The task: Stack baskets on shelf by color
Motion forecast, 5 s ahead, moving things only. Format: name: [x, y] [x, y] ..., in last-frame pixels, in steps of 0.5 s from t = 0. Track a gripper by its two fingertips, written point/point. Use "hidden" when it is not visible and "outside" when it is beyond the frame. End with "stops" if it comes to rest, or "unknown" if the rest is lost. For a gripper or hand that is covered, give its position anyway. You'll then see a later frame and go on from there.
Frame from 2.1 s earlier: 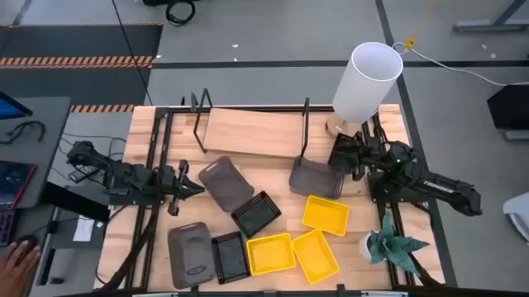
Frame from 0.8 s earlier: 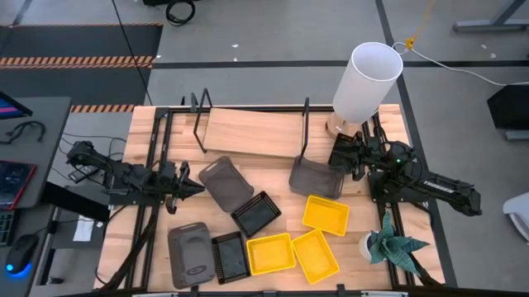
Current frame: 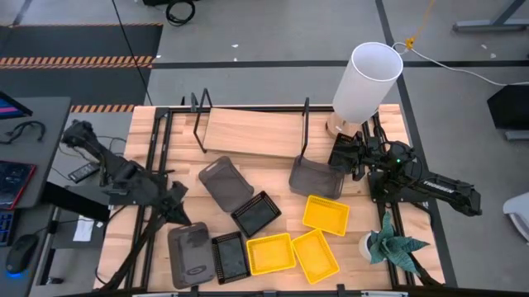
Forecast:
translucent gray tray: [191, 255] [191, 255] [191, 255] [191, 255] [191, 255] [191, 255] [190, 249] [188, 236] [188, 233] [188, 229] [183, 216]
robot's left gripper: [191, 226]/[190, 227] [186, 246]/[185, 247] [189, 271]/[189, 272] [186, 275]/[187, 280] [185, 278]/[188, 288] [191, 280]/[194, 290] [192, 271]/[194, 281] [193, 255]/[194, 265] [193, 255]/[195, 262] [195, 258]/[195, 258] [194, 242]/[194, 243]

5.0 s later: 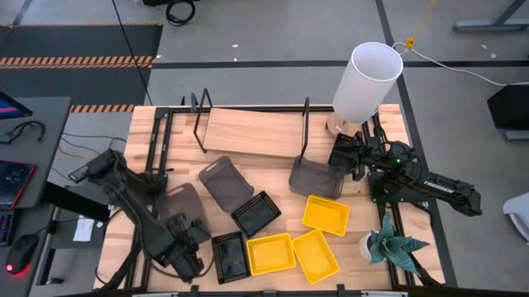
translucent gray tray: [183, 216] [198, 180] [221, 170] [223, 173] [223, 176] [223, 178] stops
robot's left gripper: [194, 242]/[194, 243] [213, 205]/[213, 205] [235, 193]/[235, 193] [236, 196]/[236, 196] [234, 201]/[235, 203] [233, 198]/[237, 206] [256, 195]/[259, 203] [285, 188]/[285, 198] [290, 180]/[291, 189] [248, 217]/[247, 223] [228, 228]/[229, 234]

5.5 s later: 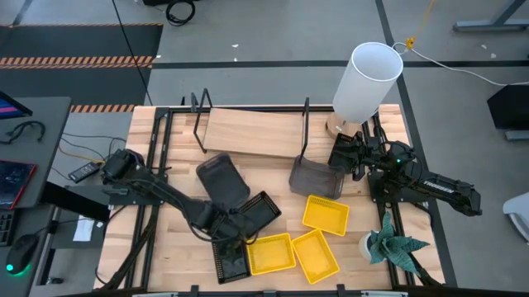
black mesh basket: [231, 257] [230, 257] [228, 252] [229, 238] [241, 206] [252, 211] [252, 220] stops
robot's left gripper: [226, 232]/[228, 240] [226, 234]/[226, 235] [221, 237]/[221, 238] [233, 217]/[233, 217] [255, 186]/[254, 187] [262, 192]/[261, 192] [262, 205]/[262, 206] [266, 203]/[261, 209] [278, 197]/[276, 202] [283, 178]/[283, 184] [290, 172]/[290, 178]

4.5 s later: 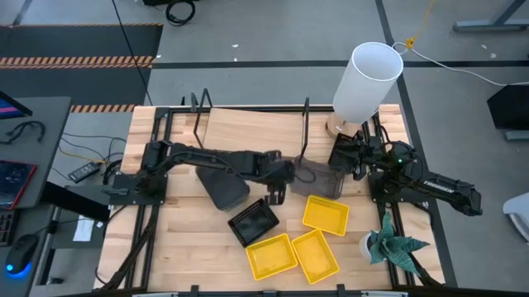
translucent gray tray: [223, 181] [223, 181] [223, 181] [223, 181] [223, 181] [223, 181] [223, 181] [223, 181] [223, 181] [221, 181] [214, 187]
translucent gray tray: [223, 182] [223, 182] [223, 182] [223, 182] [223, 182] [223, 182] [223, 182] [223, 182] [223, 182] [221, 182] [214, 188]
translucent gray tray: [317, 178] [317, 178] [317, 178] [317, 178] [314, 178] [306, 175] [291, 171] [253, 170] [229, 176] [224, 180] [215, 191]
robot's left gripper: [283, 178]/[283, 184] [290, 172]/[290, 178] [292, 172]/[286, 178] [295, 177]/[284, 180] [291, 176]/[288, 177] [288, 178]/[288, 178] [273, 185]/[273, 185] [247, 199]/[247, 199] [237, 200]/[237, 201] [237, 194]/[237, 194] [205, 220]/[205, 220]

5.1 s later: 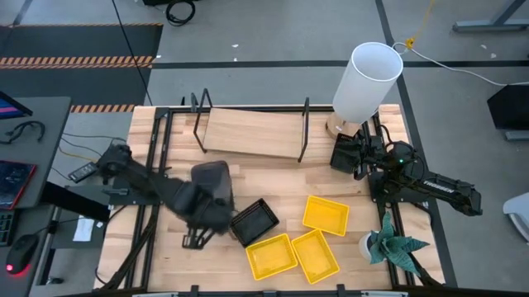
translucent gray tray: [212, 194] [218, 207] [209, 234] [199, 253] [199, 252] [199, 248] stops
robot's left gripper: [205, 220]/[204, 220] [198, 230]/[198, 231] [184, 248]/[183, 248] [163, 265]/[163, 265] [165, 256]/[165, 256] [168, 251]/[163, 251] [174, 254]/[164, 261] [206, 238]/[206, 245] [225, 244]/[228, 249] [225, 249]/[229, 253] [225, 252]/[231, 255]

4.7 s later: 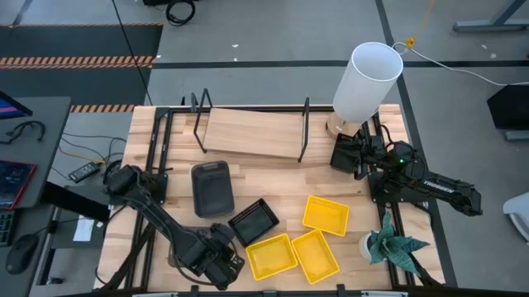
translucent gray tray: [198, 247] [198, 247] [204, 246] [206, 255] [221, 233] [218, 202] [212, 188] stops
robot's left gripper: [225, 250]/[229, 253] [223, 253]/[230, 256] [227, 265]/[228, 265] [220, 292]/[221, 292] [226, 279]/[226, 279] [218, 231]/[218, 232] [200, 215]/[200, 215] [203, 216]/[203, 219] [205, 205]/[207, 216] [228, 203]/[229, 216] [221, 219]/[218, 229]

